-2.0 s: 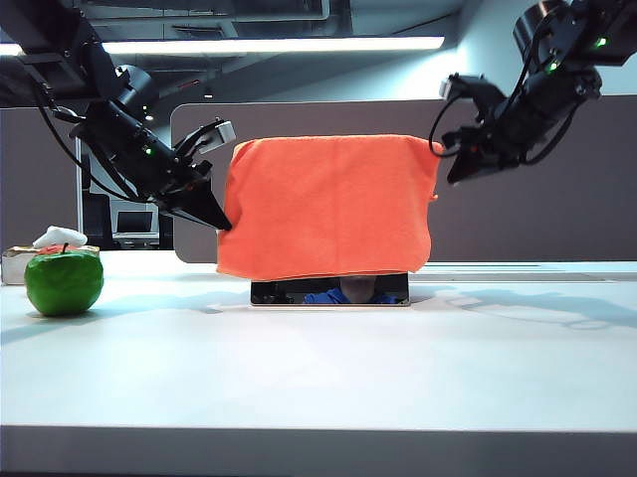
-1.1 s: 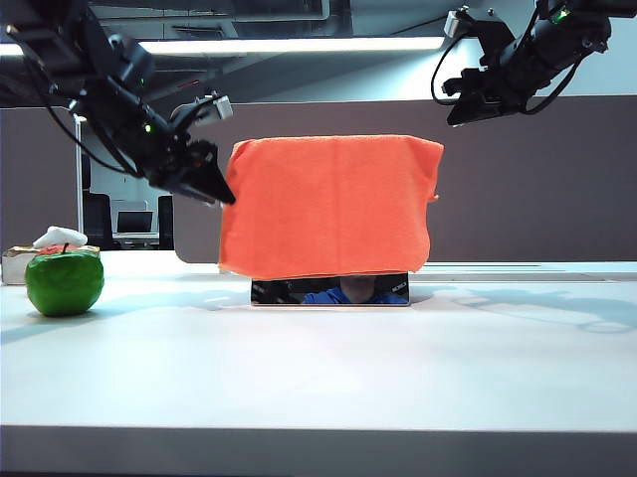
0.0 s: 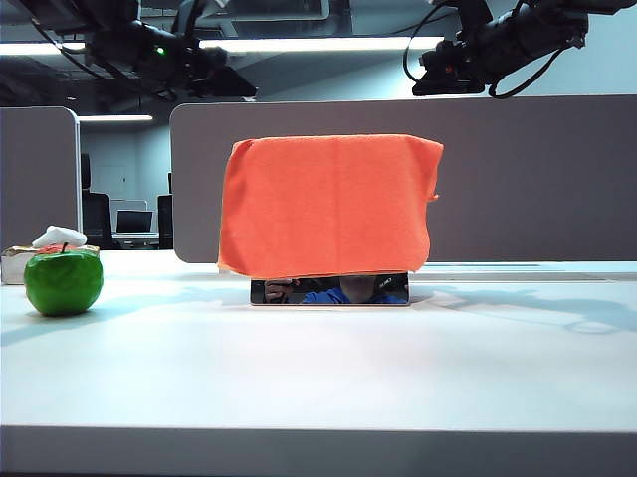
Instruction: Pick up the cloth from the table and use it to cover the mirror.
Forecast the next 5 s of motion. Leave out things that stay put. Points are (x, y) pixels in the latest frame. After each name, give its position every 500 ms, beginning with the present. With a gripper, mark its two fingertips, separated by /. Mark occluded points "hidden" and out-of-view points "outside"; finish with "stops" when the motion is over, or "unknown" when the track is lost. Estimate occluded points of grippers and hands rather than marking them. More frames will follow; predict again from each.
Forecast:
robot's left gripper: (249, 93)/(250, 93) (263, 123)/(272, 124) (256, 128)/(265, 130) (234, 147)/(243, 150) (209, 149)/(219, 153) (231, 120)/(241, 122) (209, 161)/(219, 160) (214, 162)/(227, 160) (220, 200)/(232, 198) (224, 210)/(236, 209) (228, 213)/(240, 213)
robot's right gripper: (405, 92)/(405, 92) (405, 105)/(405, 105) (404, 105)/(405, 105) (402, 106)/(402, 106) (402, 106)/(403, 106) (419, 125)/(420, 125) (447, 180)/(448, 180) (438, 184)/(449, 185) (419, 207)/(431, 206) (407, 208)/(419, 206) (406, 228)/(419, 224)

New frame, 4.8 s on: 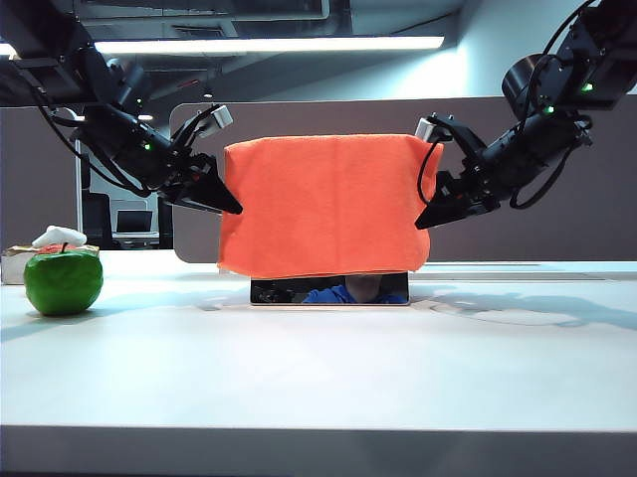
robot's left gripper: (228, 213)/(239, 213) (231, 217)/(242, 217) (237, 222)/(247, 220) (237, 221)/(248, 220) (238, 222)/(248, 221) (238, 222)/(248, 220) (238, 222)/(248, 221) (241, 222)/(245, 221) (241, 226)/(243, 225) (240, 228)/(241, 228) (242, 246)/(244, 246)
robot's right gripper: (406, 226)/(419, 223) (406, 231)/(420, 227) (402, 231)/(419, 226) (394, 236)/(411, 232) (406, 244)/(423, 238) (406, 245)/(424, 238) (396, 251)/(411, 248) (401, 252)/(408, 251) (405, 257)/(408, 257) (408, 263)/(410, 263) (411, 272)/(412, 272)

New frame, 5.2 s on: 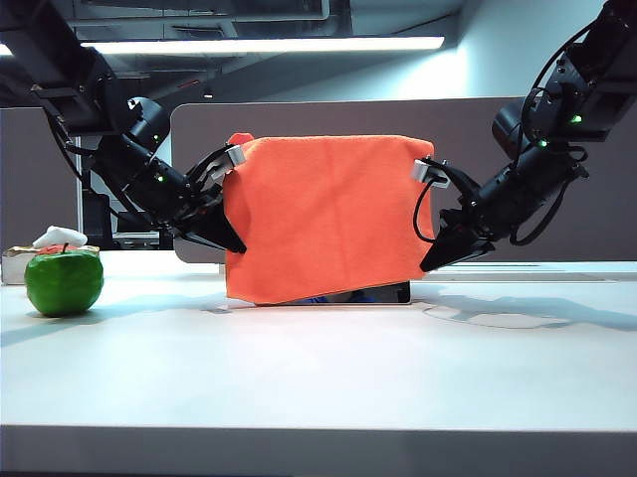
robot's left gripper: (241, 255)/(243, 255) (236, 238)/(253, 235) (236, 219)/(254, 217) (236, 219)/(254, 217) (236, 219)/(254, 217) (216, 195)/(233, 191) (170, 106)/(172, 105) (139, 33)/(141, 33) outside outside outside
robot's right gripper: (411, 271)/(411, 271) (415, 265)/(432, 261) (403, 244)/(420, 239) (403, 260)/(416, 257) (418, 263)/(422, 261) (436, 222)/(439, 221) (493, 107)/(494, 107) outside outside outside outside

